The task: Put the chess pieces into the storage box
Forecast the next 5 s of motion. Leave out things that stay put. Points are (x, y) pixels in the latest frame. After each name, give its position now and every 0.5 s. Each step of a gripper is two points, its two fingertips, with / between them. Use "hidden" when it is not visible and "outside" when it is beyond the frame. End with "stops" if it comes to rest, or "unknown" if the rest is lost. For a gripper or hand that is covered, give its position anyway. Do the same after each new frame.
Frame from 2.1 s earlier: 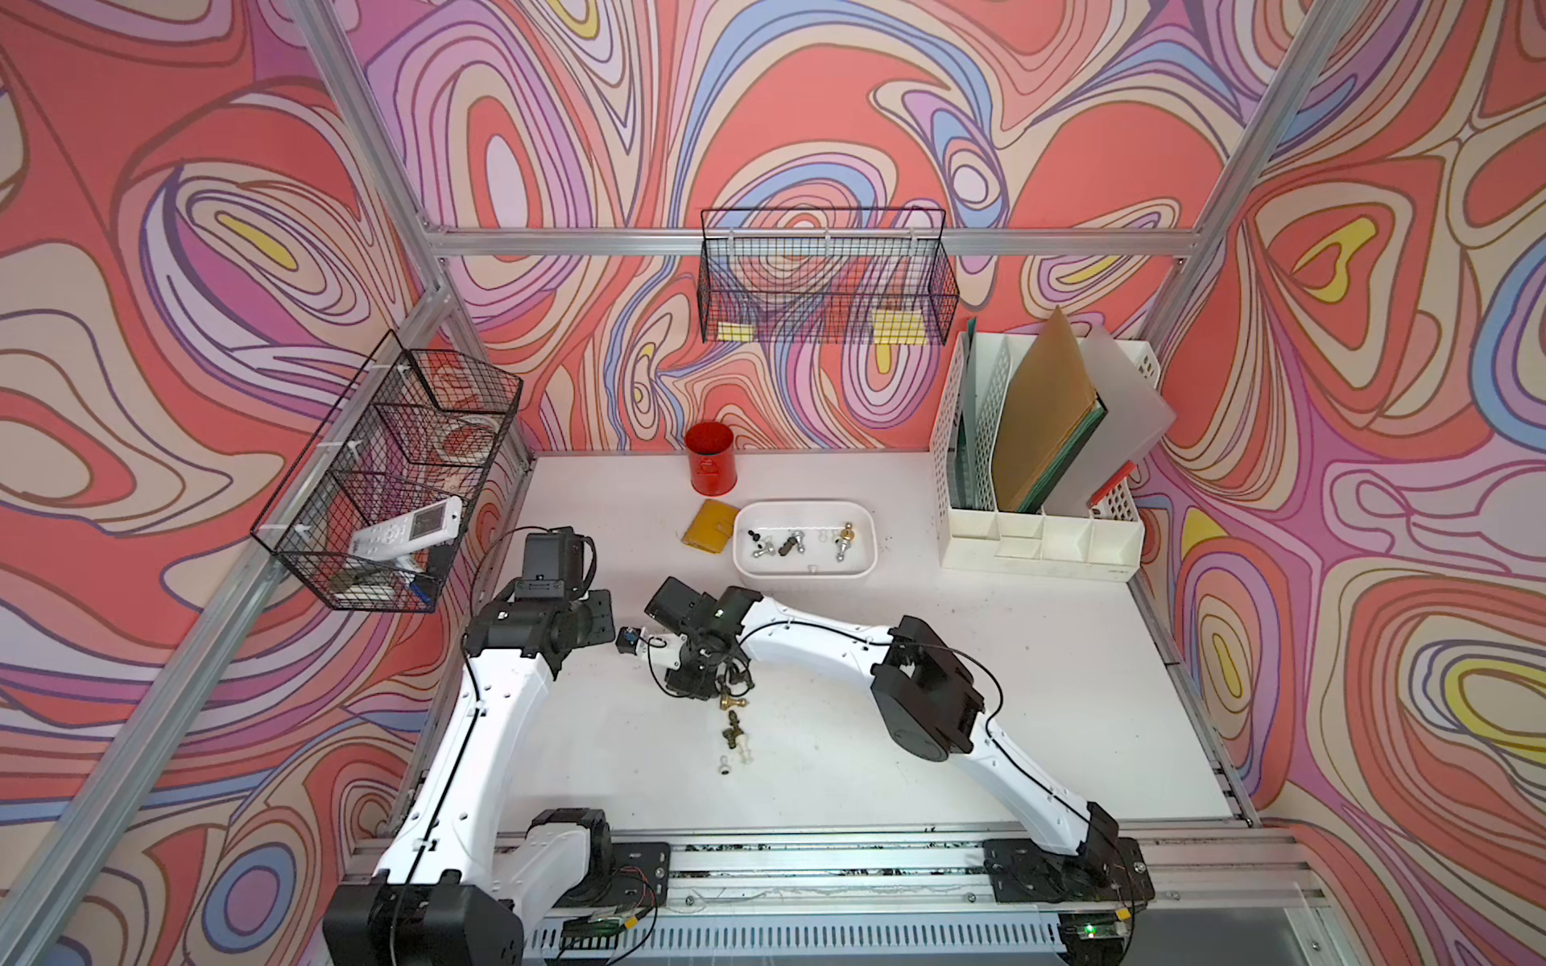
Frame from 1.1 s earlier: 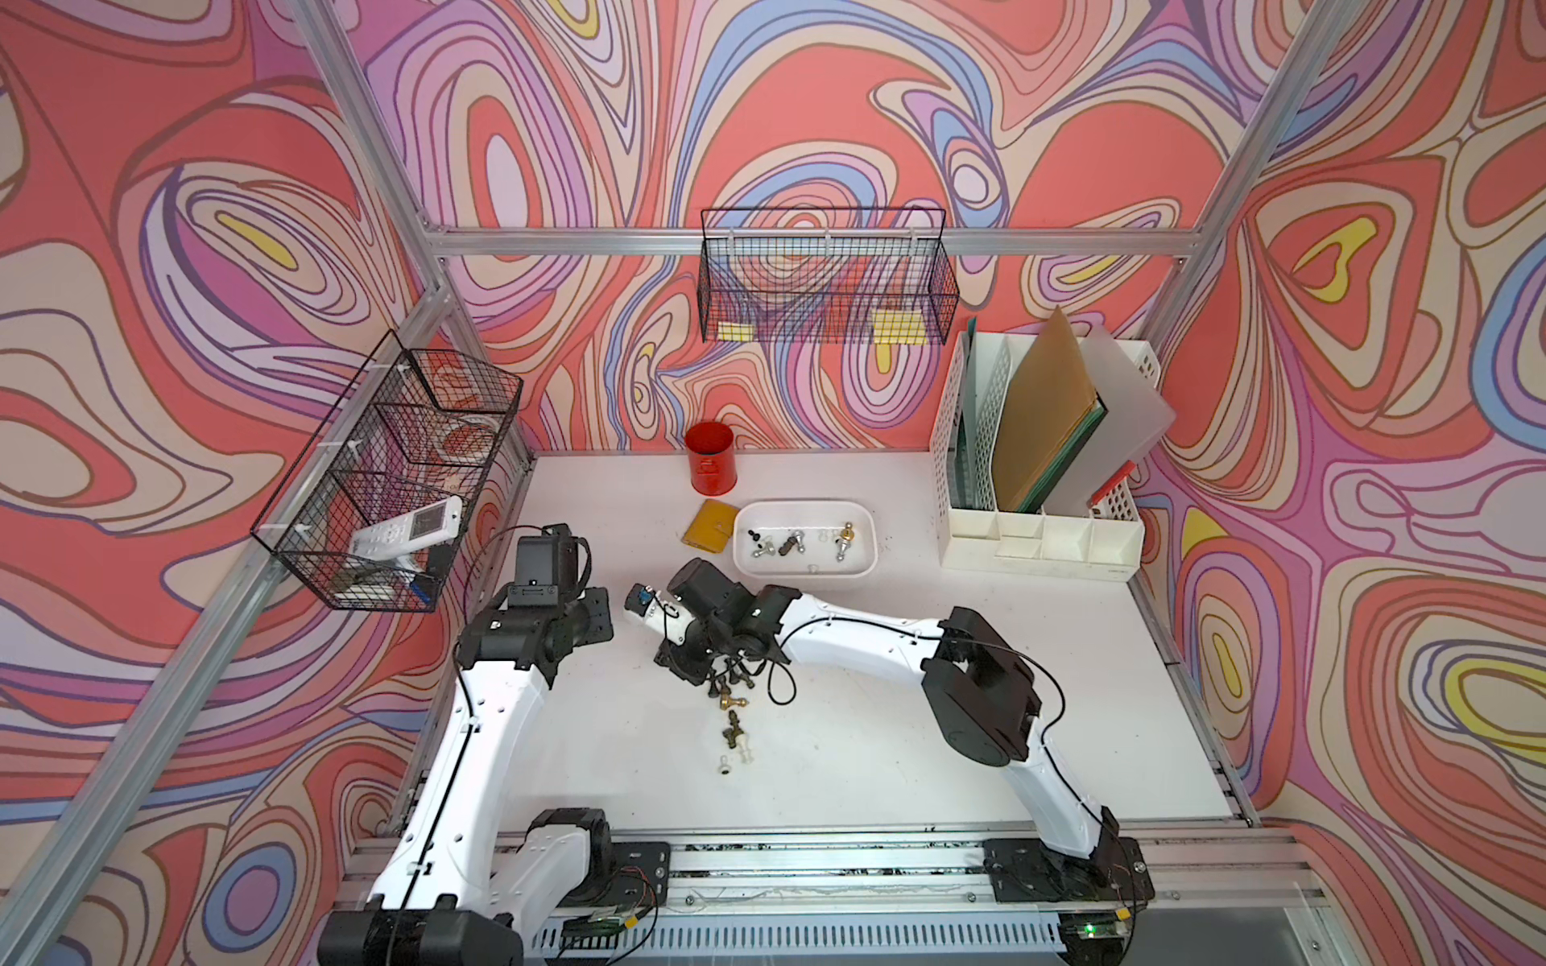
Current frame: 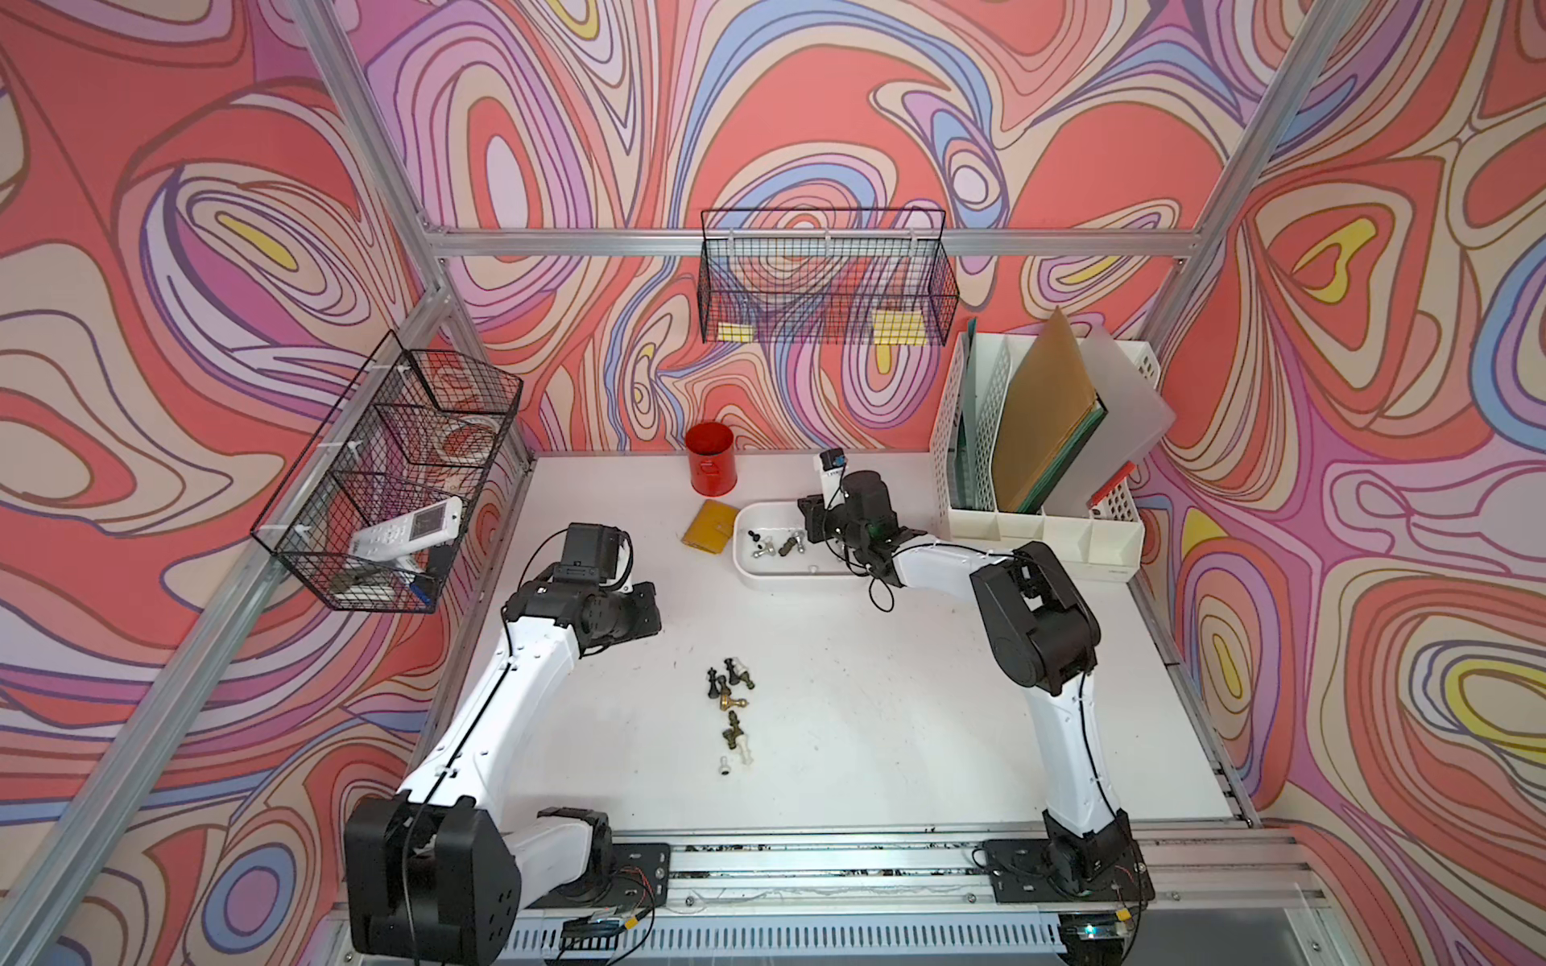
black chess piece: (713, 681) (713, 681) (713, 681) (713, 681) (713, 681) (711, 682) (710, 670) (715, 642) hidden hidden hidden
robot's left gripper: (642, 619)/(658, 615) (669, 625)/(688, 622) (701, 654)/(720, 652) (701, 670)/(718, 669) (699, 680)/(711, 680) (701, 677)/(710, 677) (699, 670)/(706, 670) (714, 604)/(721, 604) (763, 526)/(769, 525) (773, 491)/(784, 492) (761, 484)/(778, 484)
robot's right gripper: (801, 501)/(807, 500) (805, 508)/(817, 505) (794, 490)/(805, 486) (785, 520)/(797, 515) (785, 521)/(797, 516) (787, 523)/(799, 518) (790, 522)/(802, 517) (796, 518)/(808, 513) (808, 529)/(821, 523) stops

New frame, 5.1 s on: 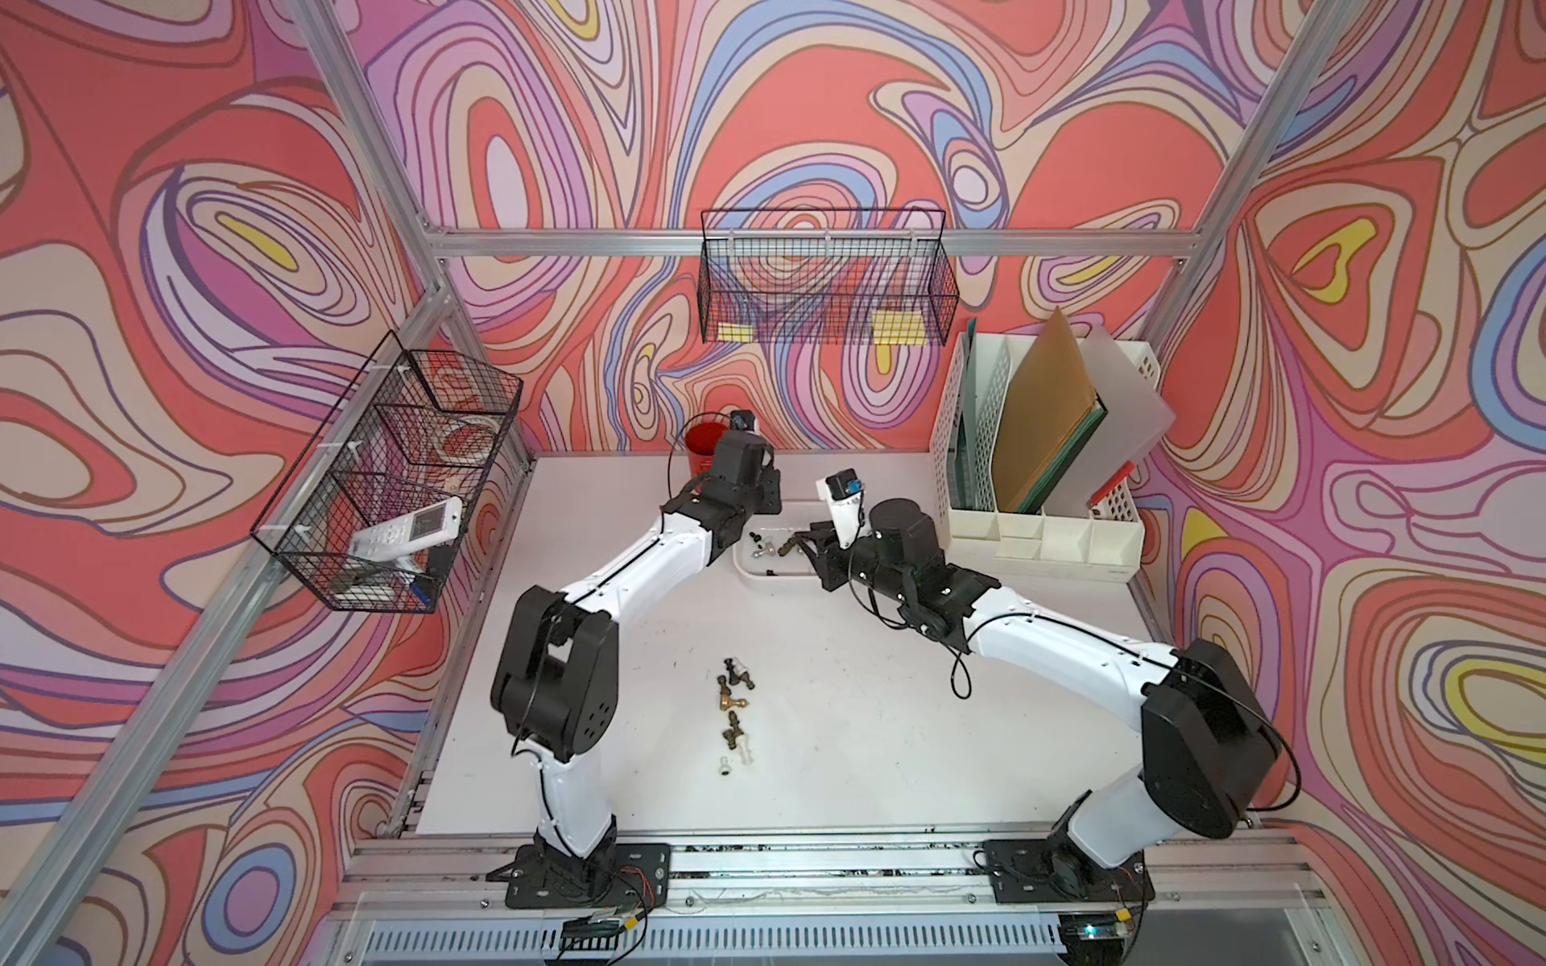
robot's left gripper: (754, 476)/(772, 477) (696, 556)/(716, 557) (664, 597)/(686, 599) (656, 605)/(678, 608) (683, 678)/(703, 676) (713, 716)/(731, 709) (717, 725)/(733, 717) (717, 719)/(733, 712) (718, 688)/(734, 682) stops
robot's right gripper: (795, 537)/(808, 529) (743, 641)/(755, 633) (727, 697)/(739, 687) (742, 755)/(756, 744) (747, 747)/(755, 741) (751, 732)/(756, 729) (750, 731)/(754, 728) (758, 734)/(762, 731) (790, 620)/(794, 619) (792, 525)/(796, 525) (789, 523)/(795, 522)

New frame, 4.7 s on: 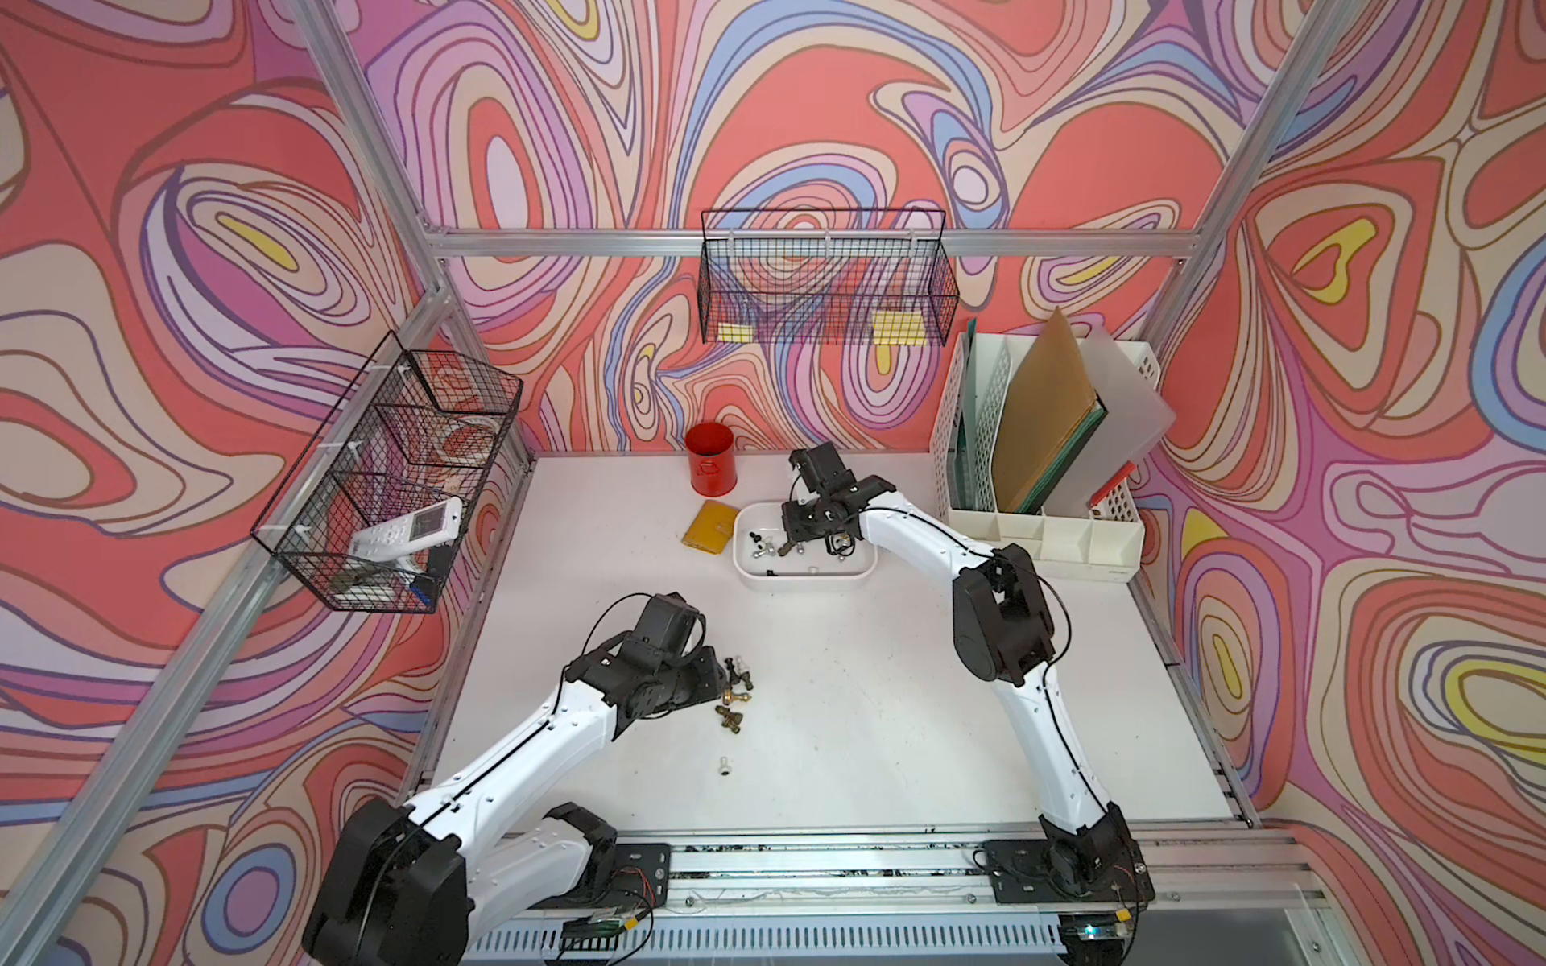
small bronze pawn: (725, 688) (725, 688) (725, 688) hidden hidden hidden hidden hidden hidden (775, 693) (774, 691)
cream and dark chess piece: (744, 679) (744, 679) (744, 679) (744, 679) (744, 679) hidden hidden (766, 669) (789, 661) (822, 658) (847, 666)
robot's left gripper: (706, 682)/(724, 677) (707, 682)/(725, 676) (707, 683)/(726, 678) (714, 696)/(733, 691) (722, 691)/(740, 688) (731, 704)/(749, 703) (738, 700)/(747, 700) (744, 685)/(749, 685) (771, 663)/(776, 662) (794, 593)/(798, 592) (787, 533)/(794, 532)
robot's right gripper: (791, 524)/(795, 524) (786, 524)/(796, 523) (792, 508)/(802, 507) (800, 554)/(810, 553) (788, 555)/(797, 554) (788, 556)/(797, 554) (788, 569)/(796, 567) (773, 621)/(780, 617) (788, 622)/(795, 619) (827, 595)/(837, 593) (841, 643)/(856, 642)

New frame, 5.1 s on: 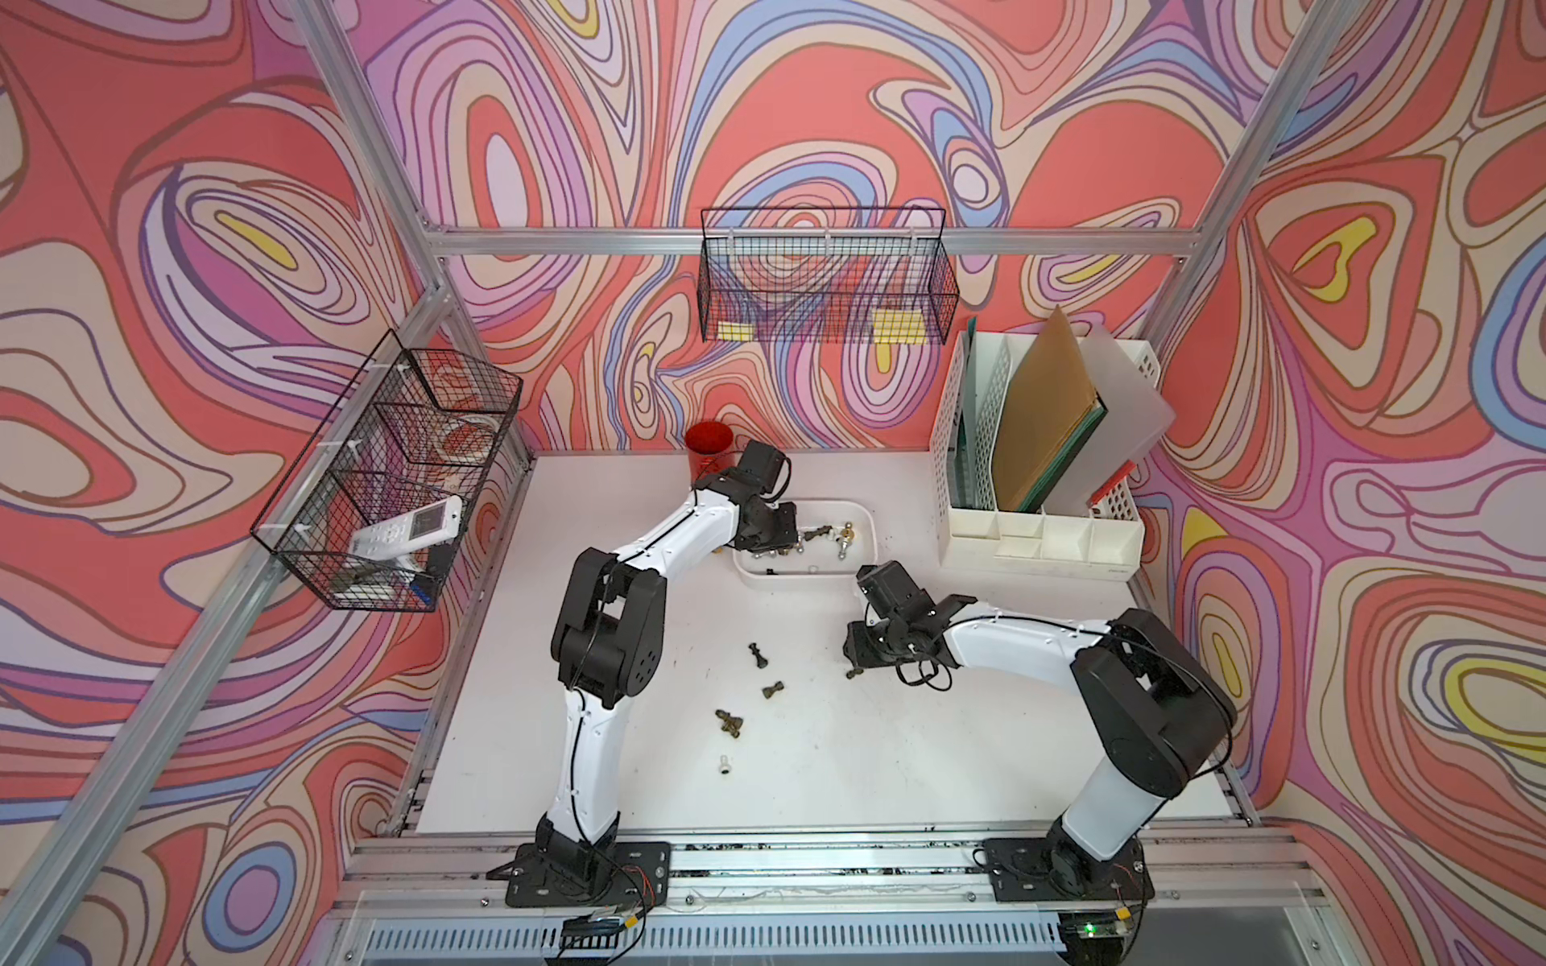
cream and dark chess piece: (853, 669) (853, 688) (824, 686) (814, 683) hidden hidden hidden hidden hidden hidden hidden
robot's left gripper: (781, 541)/(794, 539) (774, 567)/(792, 566) (773, 658)/(792, 657) (787, 673)/(806, 671) (801, 677)/(820, 673) (796, 681)/(815, 676) (802, 679)/(815, 675) (805, 677)/(810, 675) (801, 638)/(806, 637) (795, 542)/(801, 541) (776, 522)/(783, 522)
robot's right gripper: (846, 651)/(862, 650) (862, 664)/(880, 662) (832, 712)/(848, 706) (824, 701)/(835, 697) (822, 697)/(825, 696) (814, 696)/(816, 696) (812, 697)/(815, 696) (812, 697)/(815, 696) (811, 697)/(819, 695) (822, 698)/(835, 695) (829, 696)/(843, 693)

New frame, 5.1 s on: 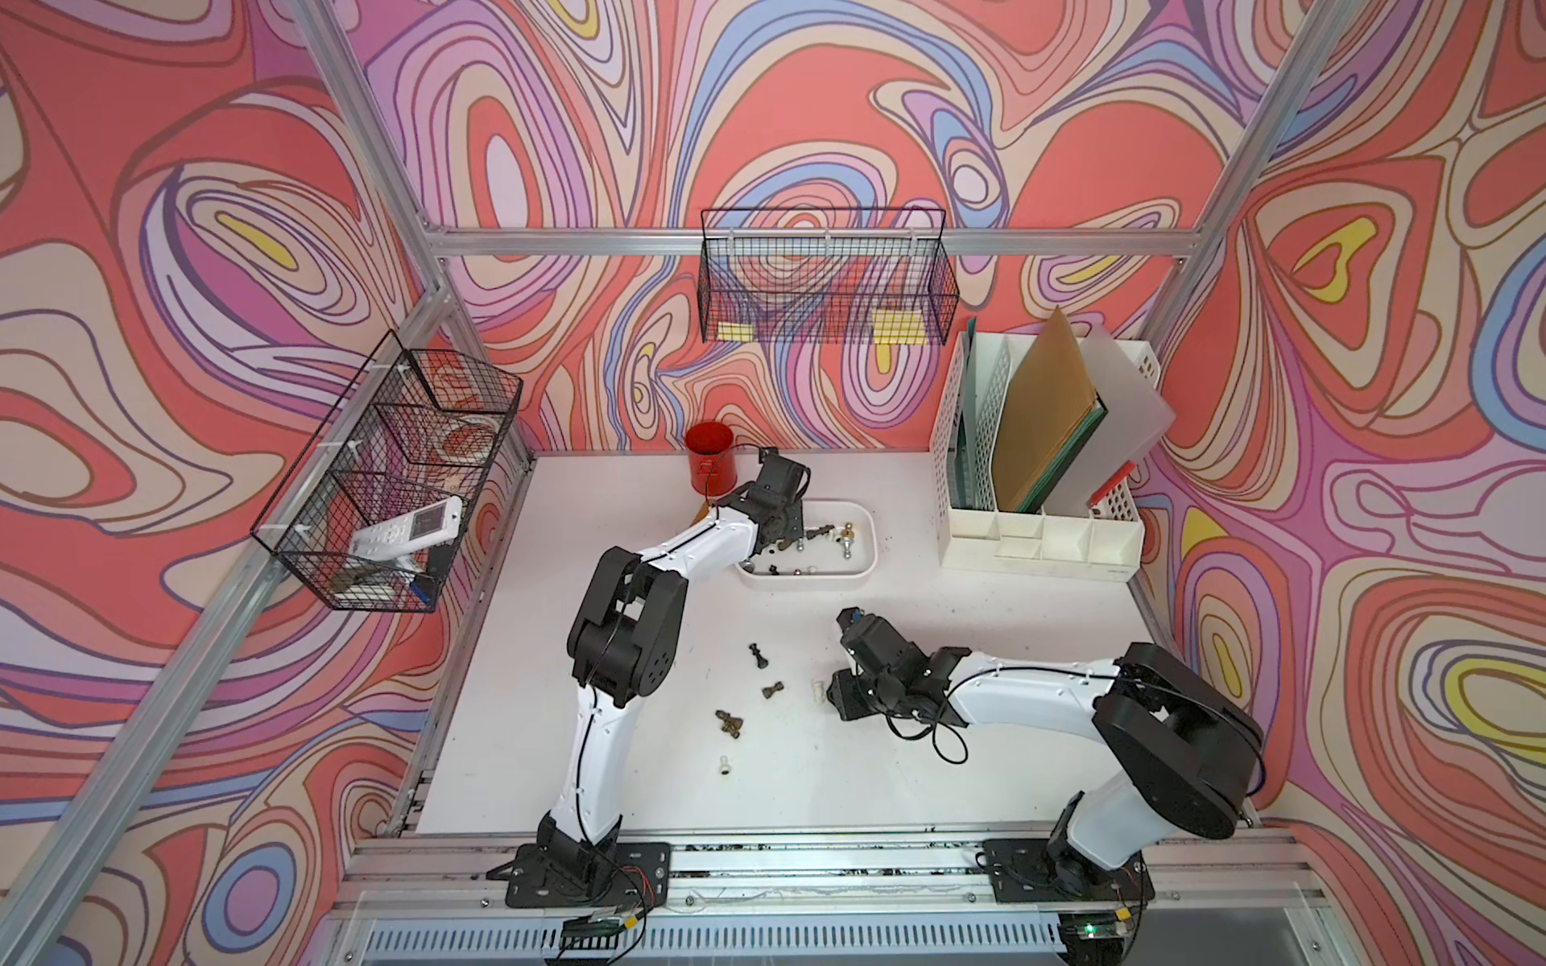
robot's left gripper: (773, 517)/(785, 516) (763, 508)/(783, 506) (746, 503)/(768, 501) (730, 522)/(753, 520) (725, 525)/(749, 523) (714, 529)/(738, 528) (689, 560)/(715, 558) (695, 587)/(720, 589) (700, 618)/(722, 626) (758, 682)/(776, 695) (772, 682)/(790, 698)
robot's right gripper: (829, 696)/(843, 693) (825, 685)/(842, 681) (812, 695)/(829, 690) (814, 694)/(828, 689) (814, 692)/(822, 689) (806, 664)/(814, 661) (805, 525)/(812, 524) (801, 525)/(810, 523) (806, 501)/(820, 499) (827, 554)/(839, 552) (834, 533)/(846, 531)

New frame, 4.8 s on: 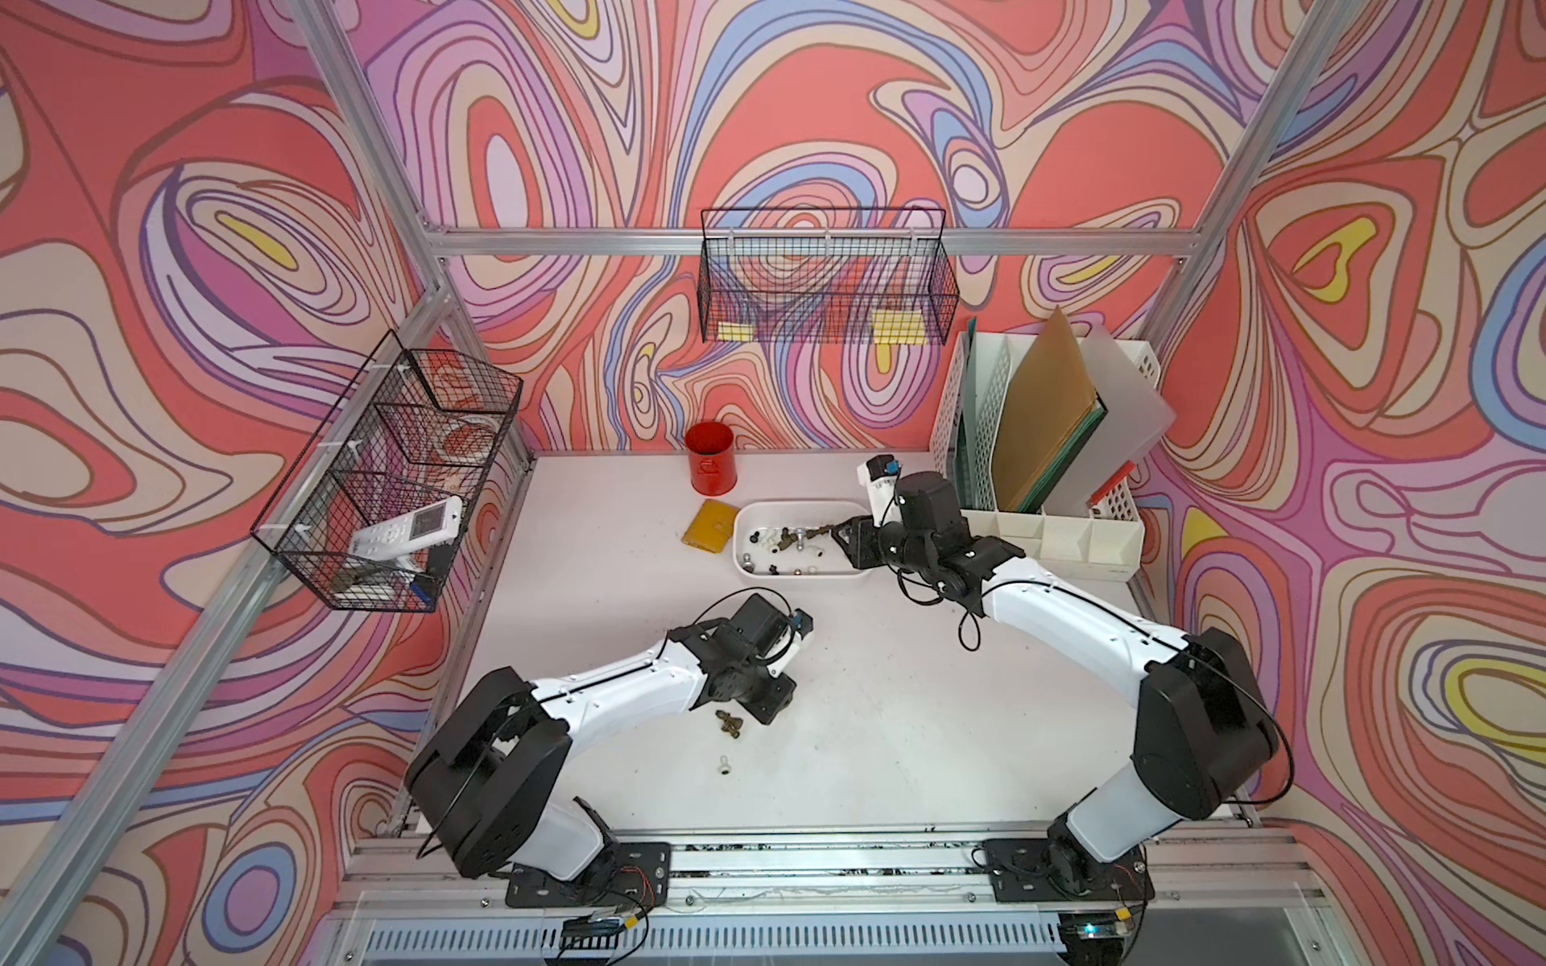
robot's left gripper: (772, 687)/(789, 703) (773, 676)/(789, 690) (768, 683)/(783, 695) (768, 687)/(774, 691) (807, 604)/(813, 608) (813, 522)/(819, 525) (815, 514)/(828, 521) (793, 506)/(814, 515) (706, 548)/(731, 552) (662, 594)/(689, 599) (660, 595)/(688, 600)
robot's right gripper: (833, 531)/(846, 530) (834, 534)/(846, 533) (834, 534)/(846, 533) (834, 534)/(846, 533) (838, 533)/(851, 532) (879, 512)/(893, 512) (877, 526)/(891, 526) (833, 546)/(845, 543) (754, 613)/(767, 607) (747, 642)/(761, 636) (749, 654)/(760, 648)

